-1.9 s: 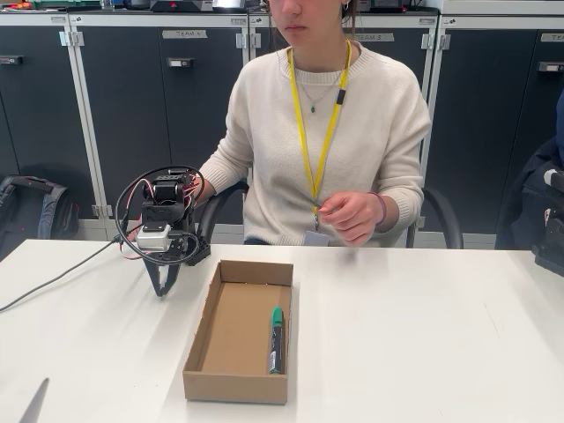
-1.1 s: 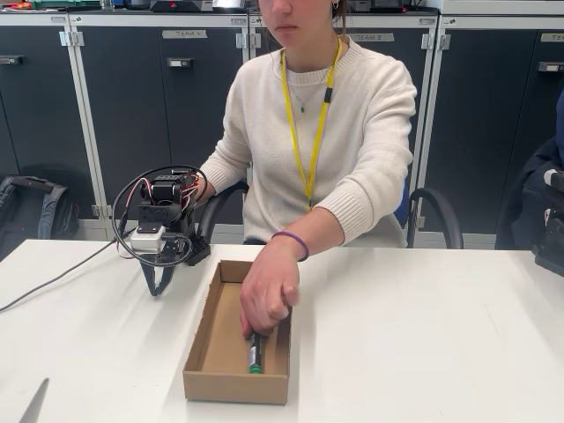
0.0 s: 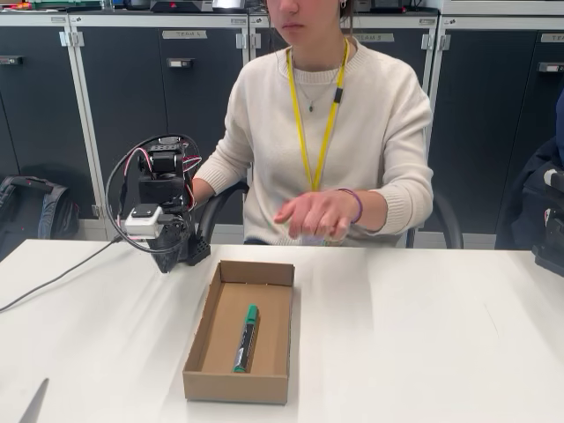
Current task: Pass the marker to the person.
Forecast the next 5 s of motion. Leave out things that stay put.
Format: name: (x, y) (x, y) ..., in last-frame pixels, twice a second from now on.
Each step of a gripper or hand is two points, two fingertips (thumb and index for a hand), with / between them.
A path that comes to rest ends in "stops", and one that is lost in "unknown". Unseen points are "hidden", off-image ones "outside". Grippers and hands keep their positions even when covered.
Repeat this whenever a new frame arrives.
green-capped marker: (246, 339) (246, 339) (246, 339) (246, 339) (244, 339) (237, 338) (230, 337) (236, 327) (255, 302) (304, 242) (361, 205)
human hand on the right: (276, 220)/(293, 237) (263, 197)/(264, 204) (293, 214)/(295, 222) (323, 231)/(327, 239) (358, 238)/(358, 250) (414, 205)/(388, 228) (469, 171)/(418, 207) (467, 213)/(418, 245) (467, 240)/(419, 268) (468, 245)/(419, 272) (458, 253)/(408, 278)
gripper: (167, 275)/(167, 275) (177, 294)/(177, 294) (225, 297)/(227, 297) (254, 290)/(262, 290) (242, 312)/(256, 312) (237, 318)/(253, 319) (238, 320)/(250, 321) (241, 318)/(247, 318) (255, 297)/(262, 296) (288, 252)/(295, 249) (347, 214)/(351, 209)

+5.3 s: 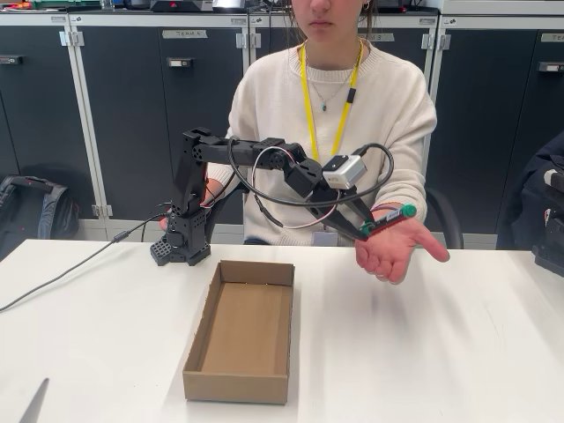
green-capped marker: (388, 220) (398, 220) (400, 219) (381, 220) (368, 224) (366, 241) (366, 255) (367, 260) (368, 261) (368, 261) (384, 251)
human hand on the left: (172, 223)/(163, 228) (172, 223)/(162, 228) (172, 223)/(162, 228) (172, 223)/(162, 229) (172, 223)/(162, 229) (171, 223)/(162, 229) (170, 224)/(160, 230) (168, 228)/(153, 235) (167, 233)/(149, 240) (171, 234)/(155, 241) (171, 234)/(155, 241)
human hand on the right: (447, 259)/(396, 282) (440, 265)/(389, 285) (435, 271)/(383, 289) (435, 269)/(381, 289) (432, 264)/(377, 286) (429, 262)/(375, 284) (421, 264)/(376, 279) (418, 268)/(376, 276) (419, 270)/(376, 275) (418, 268)/(375, 271) (410, 224)/(385, 259)
gripper: (368, 237)/(373, 232) (388, 236)/(392, 231) (381, 247)/(385, 242) (363, 233)/(366, 229) (344, 238)/(348, 233) (344, 239)/(349, 235) (347, 236)/(358, 224) stops

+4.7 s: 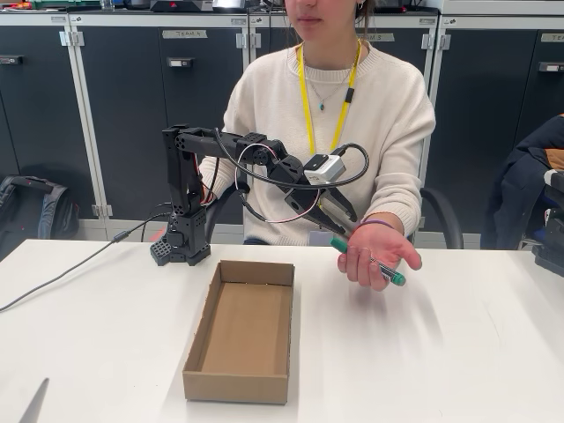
green-capped marker: (368, 261) (395, 245) (397, 238) (388, 255) (383, 275) (378, 277) (377, 278) (376, 278) (378, 274) (377, 268) (371, 264)
human hand on the left: (171, 234)/(154, 241) (172, 234)/(156, 241) (171, 234)/(153, 241) (160, 146)/(130, 136) (273, 95)/(239, 73) (272, 97)/(236, 72) (276, 103)/(243, 78) (279, 107)/(247, 81) (253, 104)/(226, 104) (212, 126)/(192, 137) (172, 163)/(158, 168)
human hand on the right: (418, 267)/(375, 270) (405, 195)/(392, 252) (398, 182)/(387, 241) (429, 234)/(391, 260) (426, 292)/(393, 291) (420, 294)/(387, 291) (421, 293)/(387, 293) (421, 293)/(388, 295) (421, 289)/(389, 292) (417, 286)/(387, 288) (408, 282)/(381, 283)
gripper: (347, 234)/(356, 223) (347, 234)/(357, 222) (346, 236)/(357, 223) (347, 235)/(358, 222) (347, 235)/(359, 222) (346, 236)/(358, 222) (347, 236)/(359, 222) (345, 238)/(358, 225) (346, 239)/(358, 225) (344, 242)/(356, 228) (341, 244)/(354, 231)

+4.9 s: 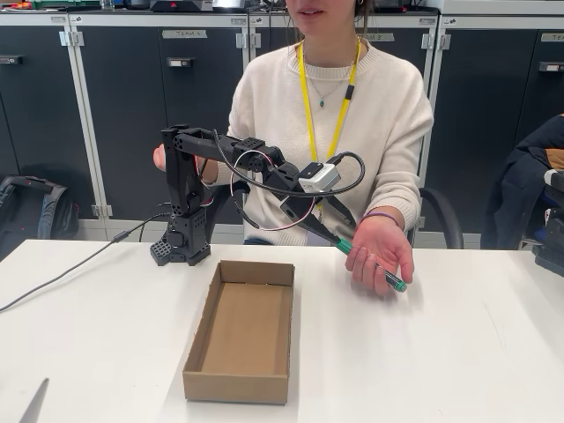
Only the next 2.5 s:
human hand on the left: (172, 162)/(159, 167) (171, 167)/(158, 172) (150, 214)/(137, 216) (154, 222)/(138, 220) (157, 229)/(139, 224) (159, 234)/(140, 226)
gripper: (342, 244)/(355, 230) (339, 246)/(352, 233) (340, 245)/(354, 230) (337, 250)/(353, 234) (336, 253)/(352, 237) (319, 262)/(337, 247)

